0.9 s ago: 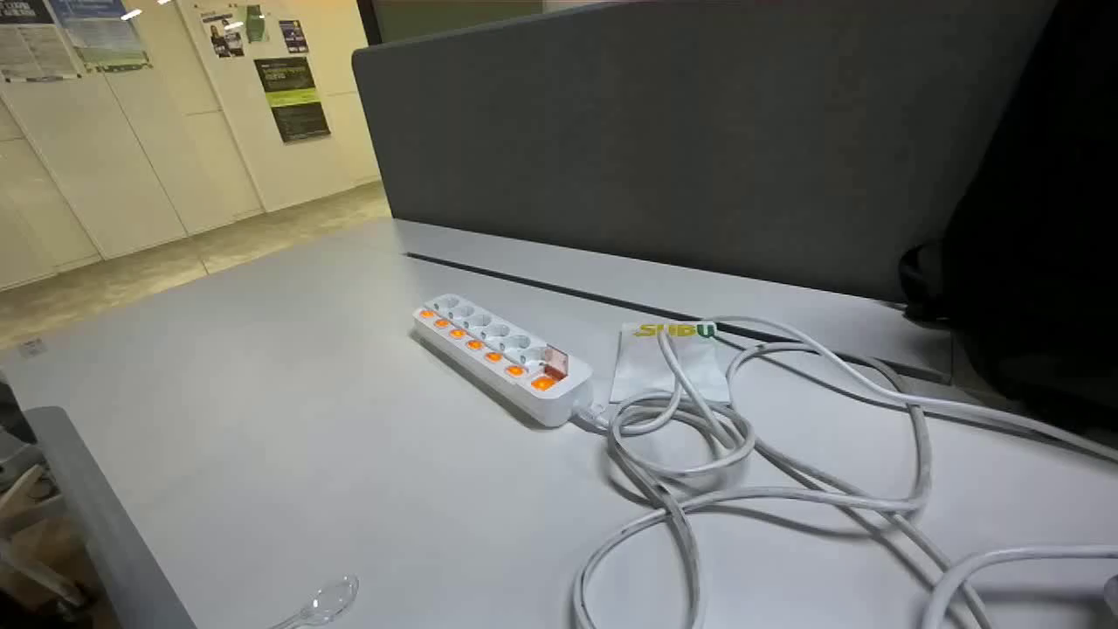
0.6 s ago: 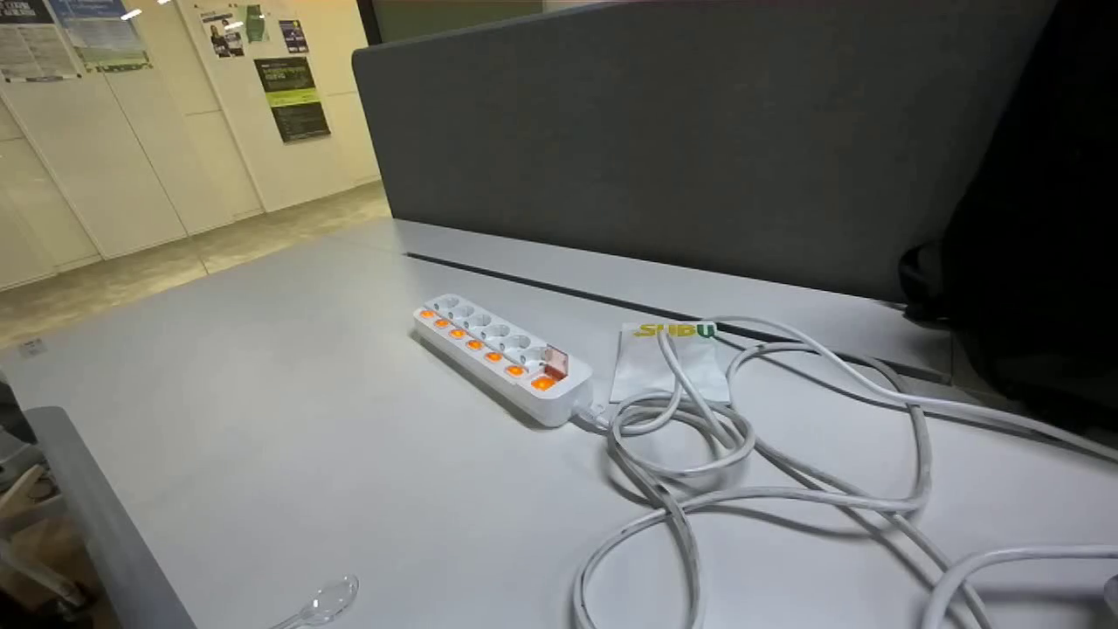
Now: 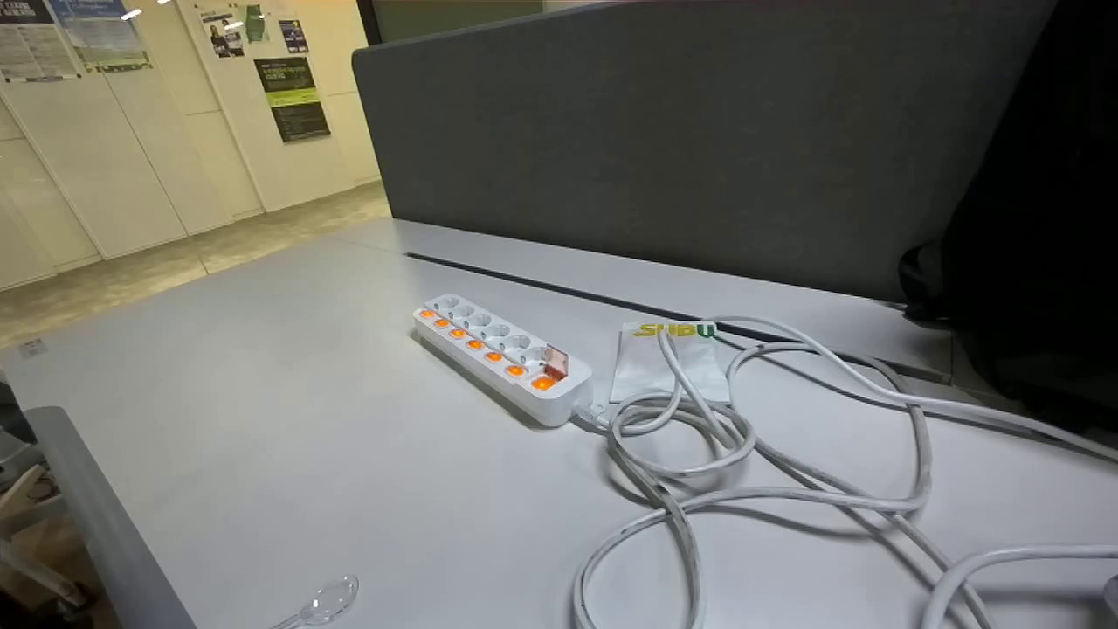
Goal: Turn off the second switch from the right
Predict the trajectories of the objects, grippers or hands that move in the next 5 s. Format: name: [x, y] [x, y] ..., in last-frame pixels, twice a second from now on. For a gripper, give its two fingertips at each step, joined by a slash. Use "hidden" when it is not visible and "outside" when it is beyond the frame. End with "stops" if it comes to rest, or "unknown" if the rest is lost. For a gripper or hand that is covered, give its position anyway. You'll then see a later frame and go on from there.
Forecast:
gripper: outside outside [606, 103]/[372, 161] [573, 228]/[454, 241] [542, 300]/[504, 299] [514, 307]/[513, 307] [478, 303]/[477, 303] [477, 300]/[476, 299] [505, 290]/[505, 289] [508, 306]/[508, 305] [510, 318]/[509, 318]

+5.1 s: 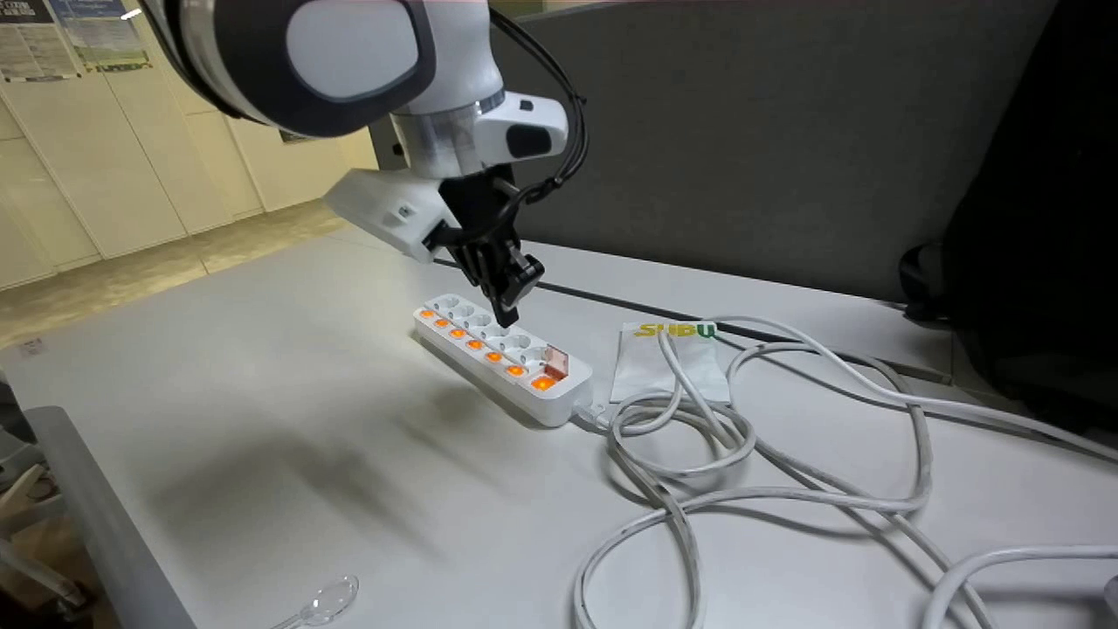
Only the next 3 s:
gripper: [510, 322]/[510, 322] [513, 348]/[513, 348] [510, 355]/[509, 354] [512, 360]/[512, 360] [515, 367]/[514, 366] stops

